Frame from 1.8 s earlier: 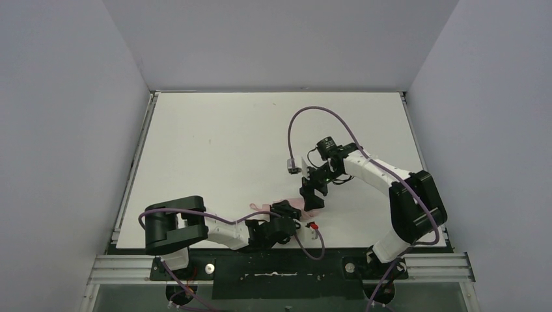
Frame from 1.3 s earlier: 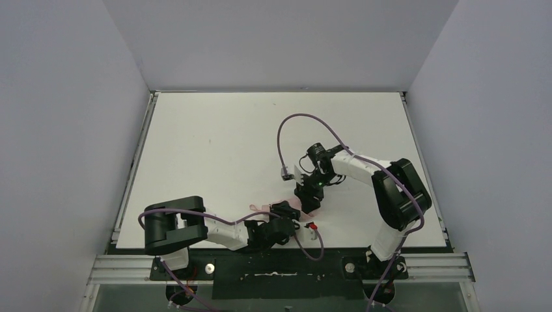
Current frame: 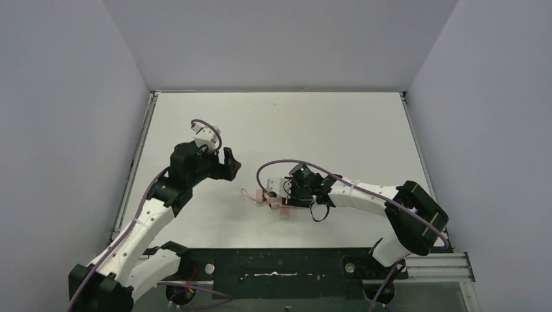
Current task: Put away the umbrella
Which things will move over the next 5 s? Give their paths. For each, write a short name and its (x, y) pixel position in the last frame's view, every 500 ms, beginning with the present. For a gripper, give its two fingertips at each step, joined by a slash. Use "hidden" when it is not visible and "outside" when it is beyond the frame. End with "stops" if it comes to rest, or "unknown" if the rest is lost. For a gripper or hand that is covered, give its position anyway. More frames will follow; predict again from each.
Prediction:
robot's left gripper: (221, 160)/(240, 164) (253, 169)/(266, 176) (268, 192)/(278, 202) (275, 198)/(281, 206) (276, 203)/(280, 207) (273, 204)/(278, 207) (272, 207)/(279, 207) stops
robot's right gripper: (297, 199)/(297, 191) (298, 202)/(297, 194) (298, 202)/(297, 194) (298, 203)/(298, 195) (298, 205)/(298, 191) (302, 194)/(313, 183) (297, 208)/(310, 210) (289, 208)/(300, 211) (289, 204)/(300, 207) (289, 205)/(299, 207) (290, 203)/(291, 203)

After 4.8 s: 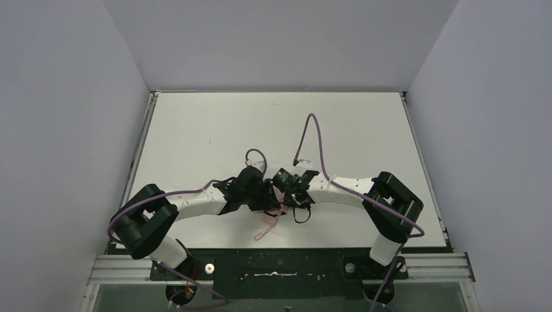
pink folded umbrella: (279, 196) (275, 196) (279, 197) (287, 197) (293, 197) (297, 196) (300, 196) stops
robot's left gripper: (271, 208)/(278, 208) (268, 207)/(275, 207) (266, 209)/(273, 208) (271, 209)/(278, 209) (278, 209)/(286, 210) (284, 210)/(291, 211) (287, 208)/(293, 210) stops
robot's right gripper: (291, 204)/(295, 205) (290, 199)/(290, 199) (305, 203)/(305, 203) (302, 201)/(302, 201) (299, 198)/(299, 198) (300, 195)/(300, 195) (301, 188)/(301, 188) (296, 173)/(296, 173) (324, 180)/(331, 186) (321, 209)/(331, 214) (316, 202)/(325, 207)

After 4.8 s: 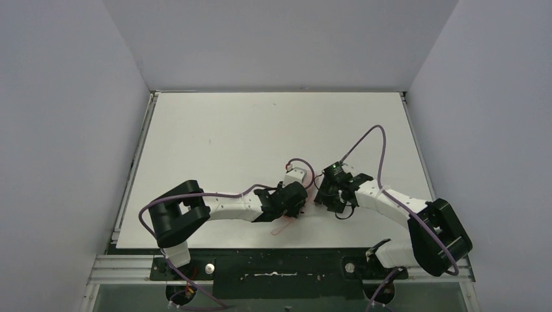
robot's right gripper: (317, 204)/(326, 208) (314, 199)/(322, 202) (317, 201)/(317, 201) (319, 201)/(319, 201) (318, 201)/(318, 201) (315, 196)/(315, 196) (313, 192)/(313, 192) (311, 189)/(311, 189) (309, 188)/(309, 188) (305, 183)/(305, 185) (304, 179)/(304, 182)

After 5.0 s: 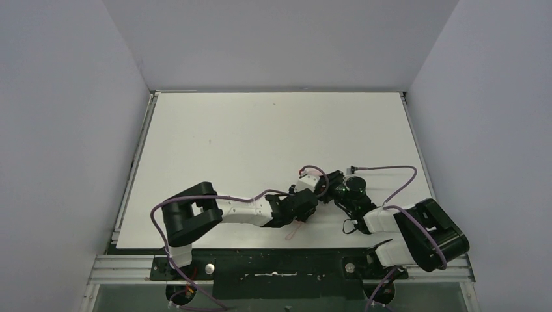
pink folded umbrella: (308, 197) (307, 210) (304, 214) (302, 214) (302, 214) (300, 209) (293, 195) (291, 187) stops
robot's left gripper: (299, 211)/(305, 214) (297, 221)/(302, 225) (291, 223)/(295, 228) (290, 223)/(294, 228) (290, 223)/(294, 228) (290, 223)/(294, 228) (282, 211)/(286, 216) (268, 181)/(275, 189) (251, 203)/(251, 203) (265, 205)/(265, 205) (250, 184)/(254, 185)
robot's right gripper: (304, 179)/(305, 182) (331, 157)/(336, 162) (329, 202)/(329, 202) (308, 212)/(308, 212) (304, 206)/(304, 206) (303, 205)/(303, 205) (323, 193)/(323, 194) (331, 180)/(336, 181) (323, 170)/(323, 170) (308, 179)/(308, 179) (328, 167)/(334, 167)

